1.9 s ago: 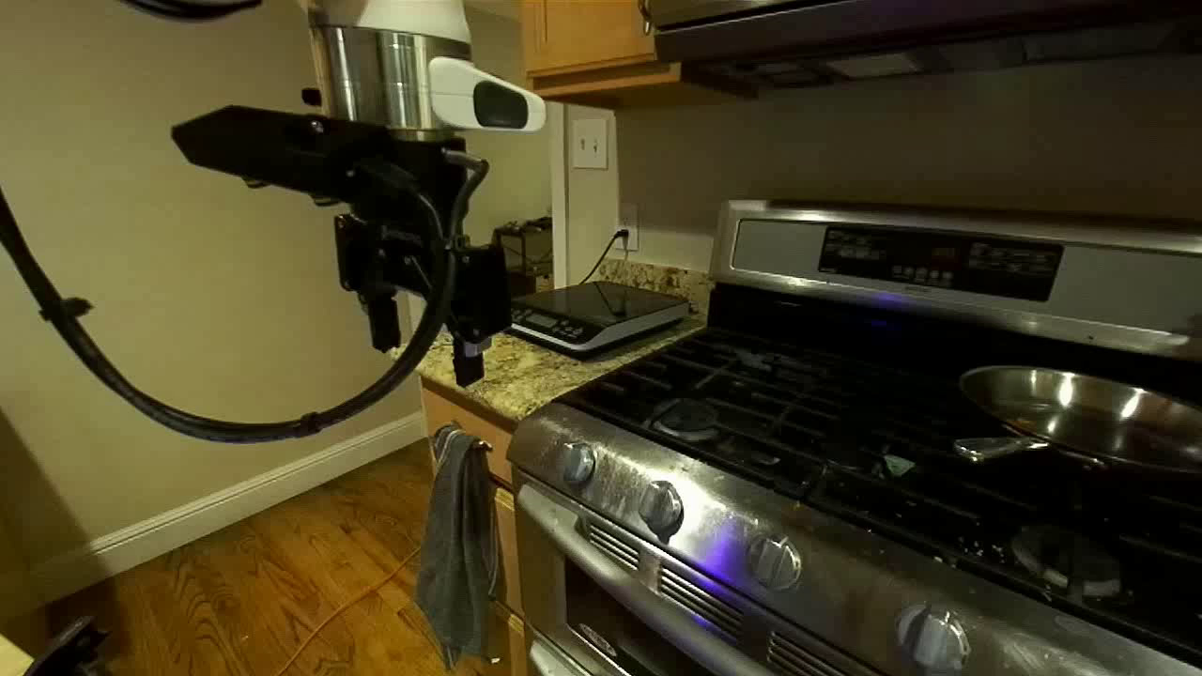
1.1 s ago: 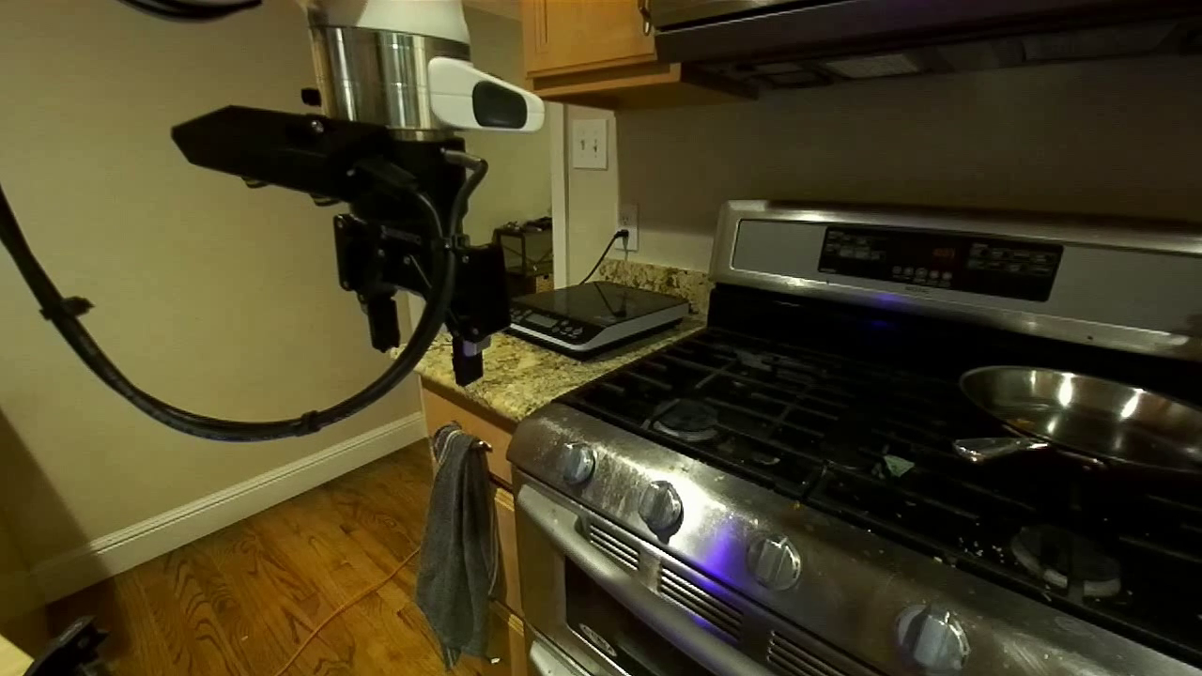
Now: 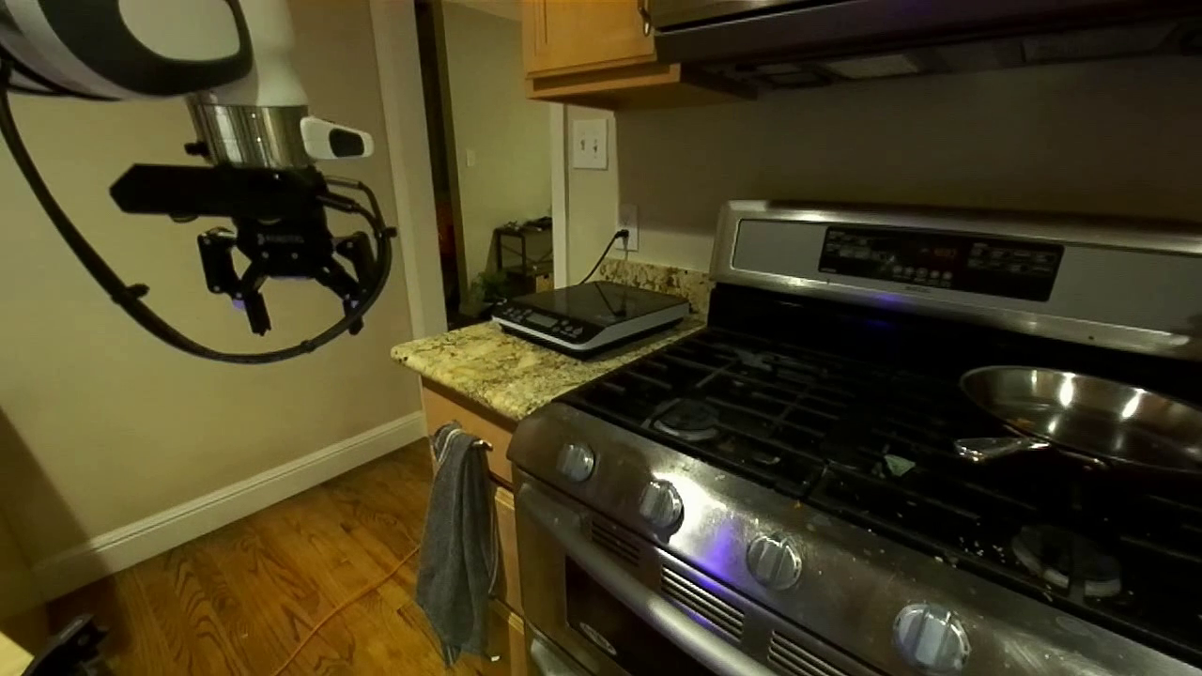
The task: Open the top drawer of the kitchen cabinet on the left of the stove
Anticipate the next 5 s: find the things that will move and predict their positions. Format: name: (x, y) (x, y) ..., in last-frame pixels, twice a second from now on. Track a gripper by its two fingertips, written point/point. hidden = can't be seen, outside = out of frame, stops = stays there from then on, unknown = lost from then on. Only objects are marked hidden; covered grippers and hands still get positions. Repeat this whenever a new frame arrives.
gripper: (355, 329)/(270, 330) (357, 329)/(272, 331) (350, 346)/(267, 353) (355, 375)/(281, 392) (364, 382)/(295, 402) (367, 385)/(299, 407) (401, 397)/(344, 427) (417, 406)/(365, 436) (420, 406)/(371, 436) (440, 402)/(394, 435) (444, 423)/(399, 455)

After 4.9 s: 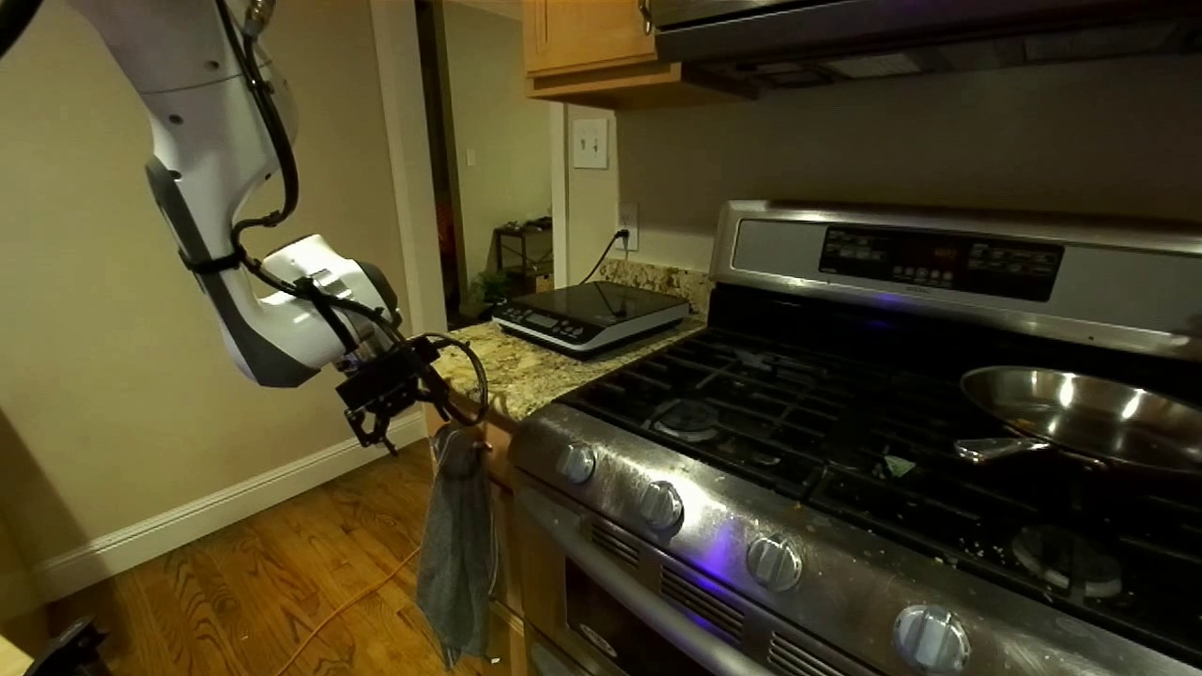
gripper: (444, 420)/(398, 452) (453, 410)/(412, 444) (450, 422)/(409, 457) (461, 431)/(424, 466) (464, 437)/(440, 463) (457, 440)/(449, 449) (455, 439)/(448, 448) (386, 440)/(384, 444) (382, 442)/(377, 449) (430, 432)/(409, 460) (453, 414)/(423, 456)

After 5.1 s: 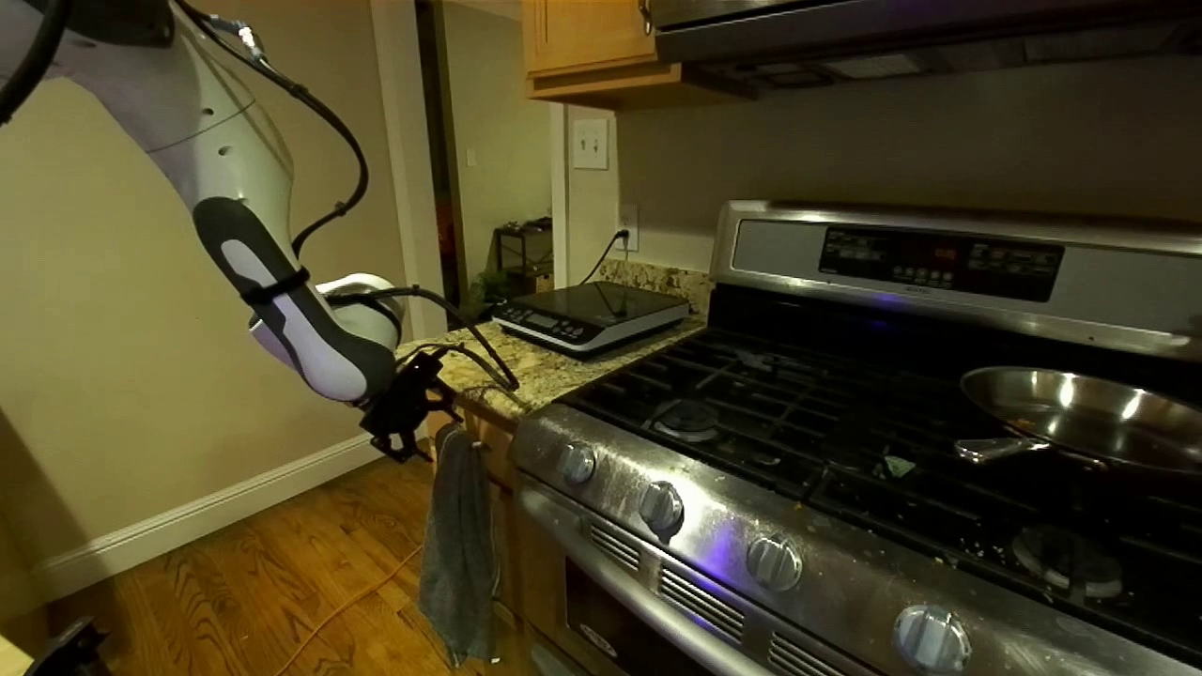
wooden drawer: (470, 430) (470, 430) (470, 431) (470, 433) (468, 436) (468, 438) (468, 438) (467, 439) (460, 447) (438, 462) (416, 477)
grey towel: (458, 545) (455, 549) (452, 555) (450, 558) (445, 562) (443, 563) (447, 563) (445, 565) (429, 573) (384, 588) (339, 603)
gripper: (456, 421)/(428, 459) (470, 442)/(455, 464) (467, 445)/(460, 455) (462, 446)/(456, 456) (455, 450)/(449, 460) (453, 450)/(448, 460) (458, 448)/(452, 458) (457, 448)/(451, 459) (429, 462)/(423, 473) (339, 503)/(330, 515) (319, 507)/(295, 536)

